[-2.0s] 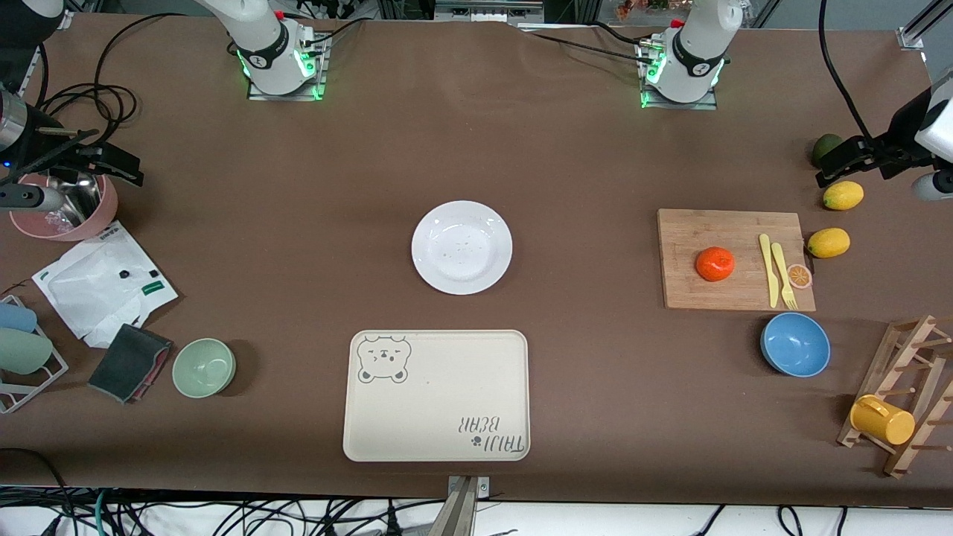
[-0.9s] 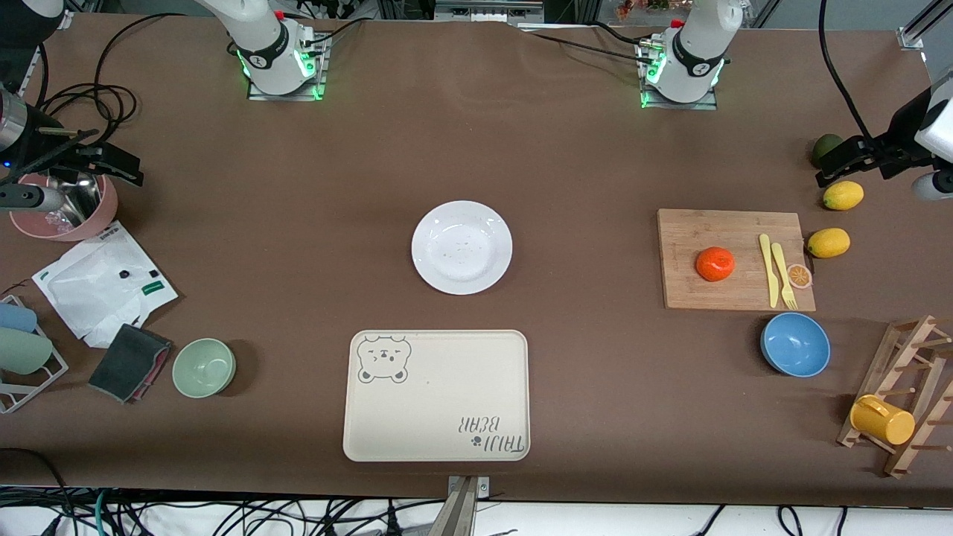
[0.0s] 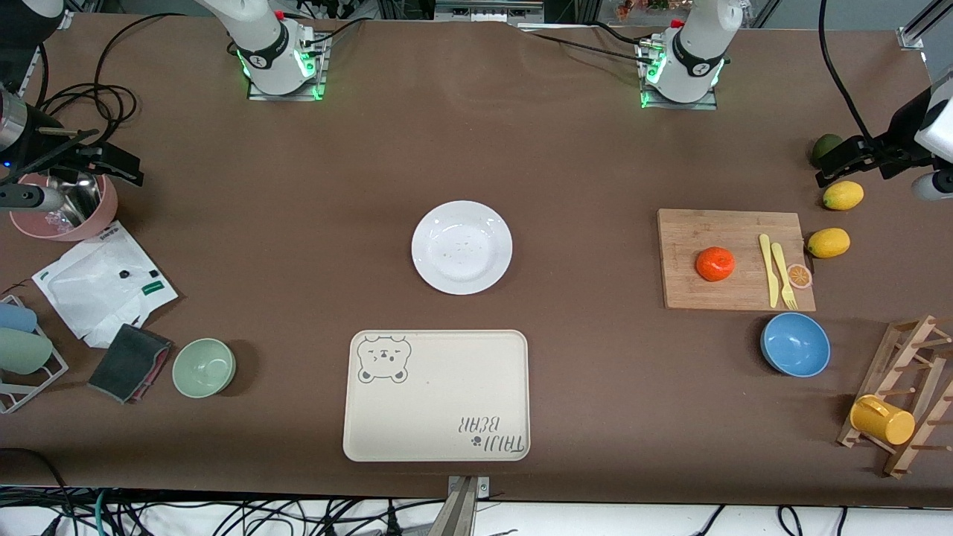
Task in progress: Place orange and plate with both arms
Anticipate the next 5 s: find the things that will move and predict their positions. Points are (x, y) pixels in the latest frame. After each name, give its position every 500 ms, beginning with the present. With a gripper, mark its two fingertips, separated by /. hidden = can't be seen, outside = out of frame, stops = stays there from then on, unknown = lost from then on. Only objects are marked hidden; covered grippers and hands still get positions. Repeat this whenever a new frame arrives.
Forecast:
robot's left gripper: (821, 181)/(880, 173) (818, 183)/(876, 176) (811, 190)/(868, 183) (810, 194)/(867, 187) (795, 197)/(850, 190) (753, 247)/(801, 243) (700, 262)/(742, 263) (697, 260)/(739, 265) (694, 261)/(735, 266) (700, 264)/(733, 268) (702, 270)/(736, 275)

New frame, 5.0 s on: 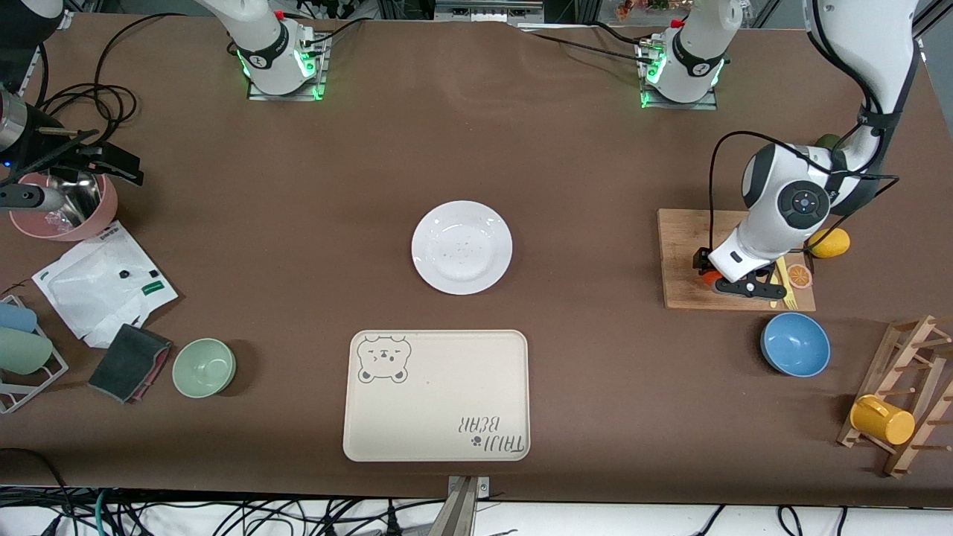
orange fruit: (718, 270) (687, 273) (594, 264) (502, 245) (468, 250) (459, 253) stops
robot's left gripper: (702, 270)/(736, 275) (671, 271)/(707, 274) (574, 268)/(607, 257) (488, 252)/(515, 232) (446, 257)/(469, 238) (447, 258)/(471, 237) (467, 251)/(495, 224) (533, 265)/(563, 232) (634, 279)/(679, 258) (728, 264)/(783, 262) (776, 183)/(833, 182)
robot's right gripper: (79, 177)/(138, 180) (79, 177)/(138, 180) (81, 175)/(140, 177) (81, 175)/(140, 178) (86, 177)/(144, 178) (86, 177)/(144, 178) (86, 177)/(145, 178) (86, 177)/(145, 178) (87, 178)/(146, 180) (181, 211)/(228, 204) (295, 255)/(331, 250)

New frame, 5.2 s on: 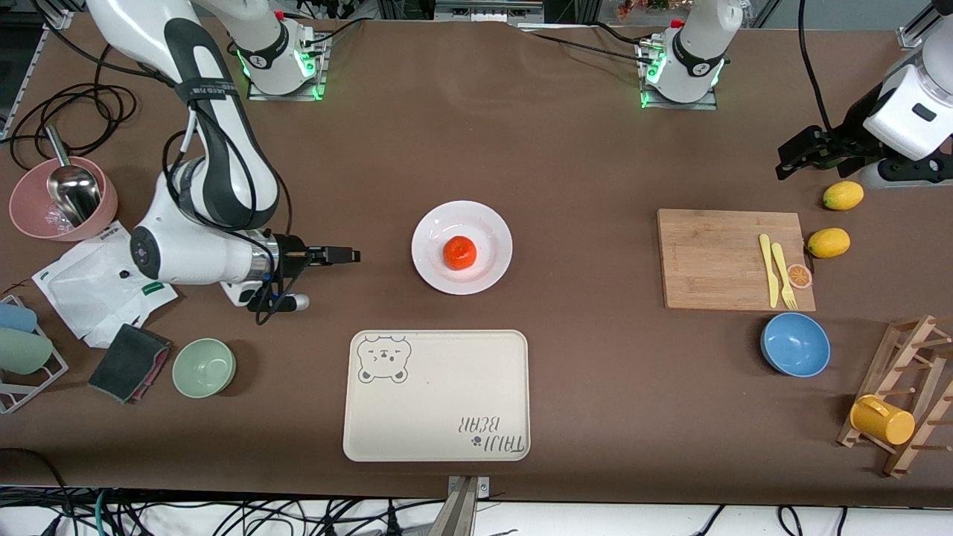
orange fruit: (459, 253) (459, 253) (459, 253) (459, 253) (463, 256) (471, 263) (478, 269) (482, 275) (478, 283) (466, 303) (447, 354)
white plate: (462, 247) (462, 247) (462, 247) (462, 247) (464, 248) (468, 251) (472, 253) (473, 258) (469, 267) (456, 287) (438, 337)
robot's right gripper: (323, 258)/(355, 256) (360, 255)/(379, 250) (387, 250)/(403, 243) (401, 254)/(418, 248) (406, 260)/(422, 254) (419, 266)/(430, 261) (431, 271)/(432, 271) (429, 281)/(429, 281) (426, 286)/(427, 286) (411, 306)/(411, 305) (392, 353)/(393, 352)

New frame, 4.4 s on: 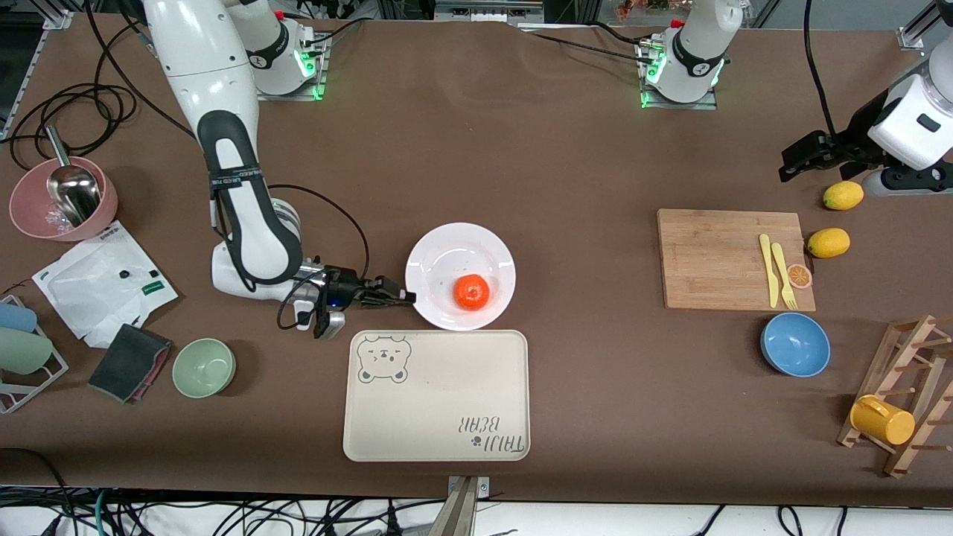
orange fruit: (471, 292) (452, 343) (436, 385) (435, 392) (434, 399) stops
white plate: (460, 275) (442, 325) (427, 368) (427, 374) (427, 381) stops
robot's right gripper: (414, 299)/(415, 298) (399, 342)/(399, 342) (376, 386)/(376, 385) (372, 398)/(373, 398) (377, 397)/(377, 396) (377, 396)/(378, 396) (370, 398)/(380, 395) (363, 398)/(379, 391) (350, 388)/(374, 378) (296, 352)/(329, 339) (259, 318)/(301, 306)

